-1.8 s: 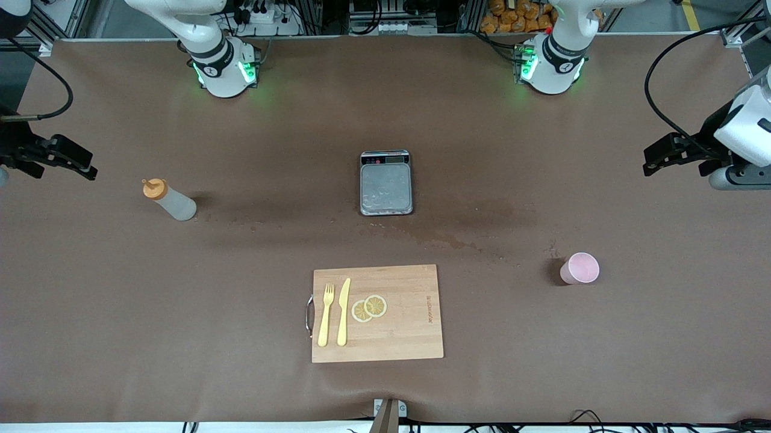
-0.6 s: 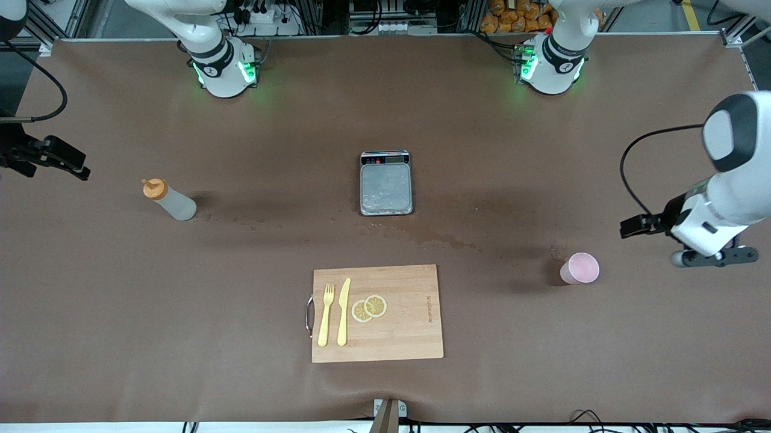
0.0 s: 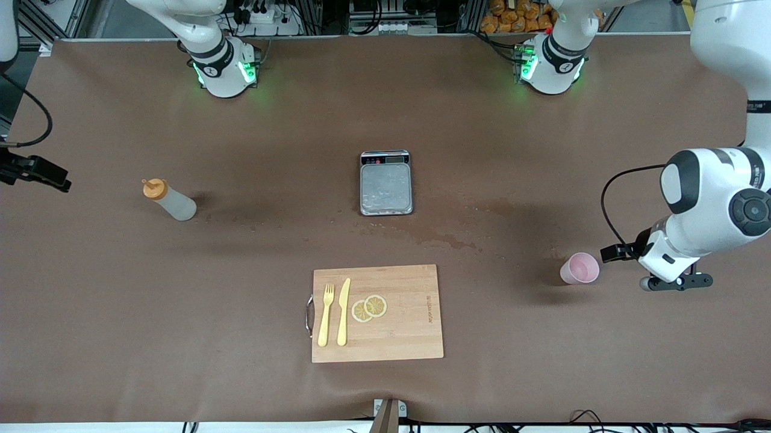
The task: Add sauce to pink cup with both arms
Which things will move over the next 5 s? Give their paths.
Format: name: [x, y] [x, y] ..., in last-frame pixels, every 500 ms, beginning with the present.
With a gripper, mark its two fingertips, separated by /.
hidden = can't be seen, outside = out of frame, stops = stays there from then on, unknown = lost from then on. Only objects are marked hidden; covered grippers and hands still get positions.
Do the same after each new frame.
pink cup: [579, 268] [579, 268] [579, 268] [579, 268] [574, 267] [544, 257] [481, 228] [425, 195] [399, 179] [390, 179] [386, 182]
robot's left gripper: [605, 259]/[641, 256] [598, 264]/[632, 261] [591, 268]/[621, 266] [589, 269]/[609, 268] [591, 269]/[592, 269] [558, 258]/[559, 258] [487, 228]/[488, 228] [428, 190]/[429, 190] [411, 172]/[412, 171] [404, 173]/[405, 173] [399, 177]/[400, 177]
robot's right gripper: [17, 181]/[67, 187] [0, 175]/[45, 187] [25, 165]/[65, 178] [40, 169]/[73, 185] [67, 181]/[78, 203] [107, 185]/[110, 211] [129, 188]/[131, 215] [143, 186]/[148, 213] [162, 188]/[170, 214] [171, 188]/[177, 208] [166, 192]/[170, 205]

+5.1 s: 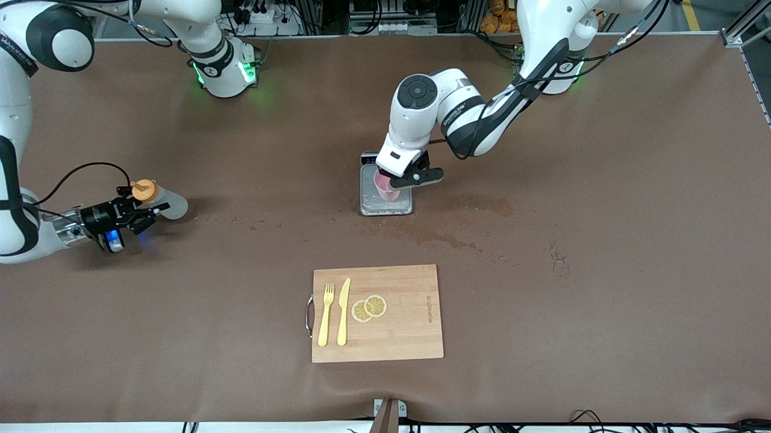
sauce bottle with orange cap: [161, 200] [163, 199] [169, 196] [192, 195] [235, 194] [279, 190] [303, 185] [325, 179] [340, 174] hidden hidden
robot's left gripper: [399, 178]/[400, 178] [397, 179]/[398, 179] [386, 181]/[405, 177] [417, 193]/[452, 178] [495, 225]/[533, 208] [551, 223]/[593, 211] [623, 196]/[670, 185] [658, 177]/[707, 170] [655, 167]/[705, 161] stops
robot's right gripper: [164, 192]/[168, 204] [163, 188]/[171, 203] [168, 185]/[178, 201] [195, 181]/[206, 199] [235, 183]/[243, 202] [275, 176]/[280, 194] [294, 172]/[295, 189] [315, 166]/[314, 182] [328, 159]/[325, 175] [327, 162]/[324, 176] [323, 164]/[322, 177]

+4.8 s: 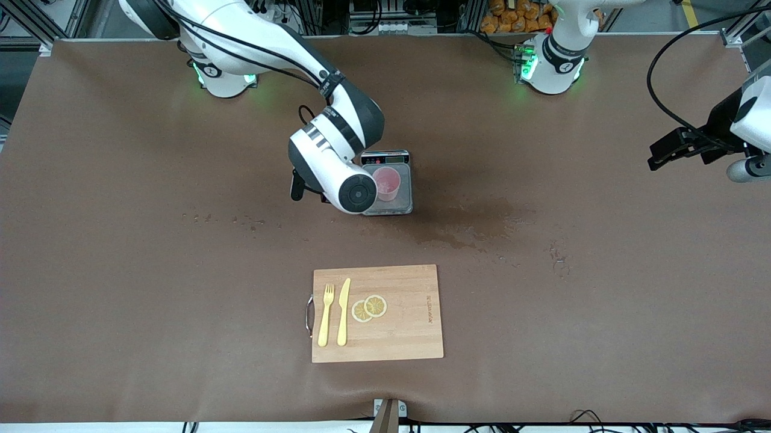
sauce bottle with orange cap: hidden hidden hidden [212, 177] [191, 182] [169, 187] [154, 192] [162, 196] [169, 199] stops
robot's right gripper: [326, 162]/[324, 176] [308, 167]/[308, 180] [270, 164]/[274, 178] [209, 166]/[218, 181] [168, 170]/[179, 184] [146, 177]/[156, 189] [156, 183]/[163, 193] [164, 189]/[170, 200] [170, 190]/[176, 202] [154, 186]/[168, 209] [113, 185]/[132, 212]

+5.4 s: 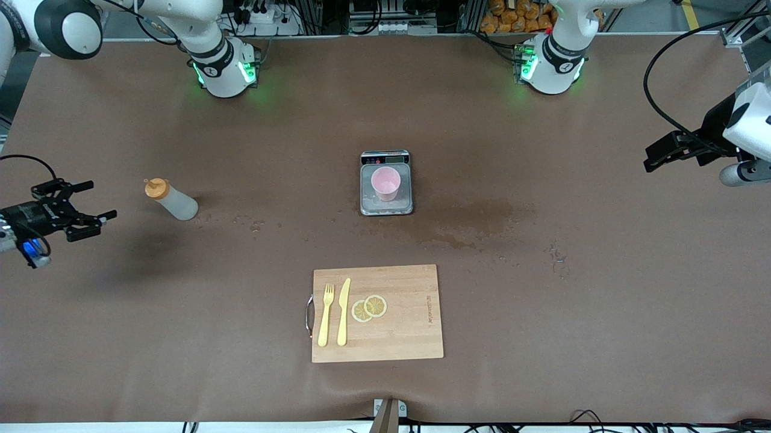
robot's right gripper: [95, 184]/[116, 211] [76, 166]/[107, 193] [103, 176]/[137, 196] [95, 177]/[132, 190] [94, 172]/[131, 184] [72, 156]/[113, 165] [72, 164]/[116, 174] stops

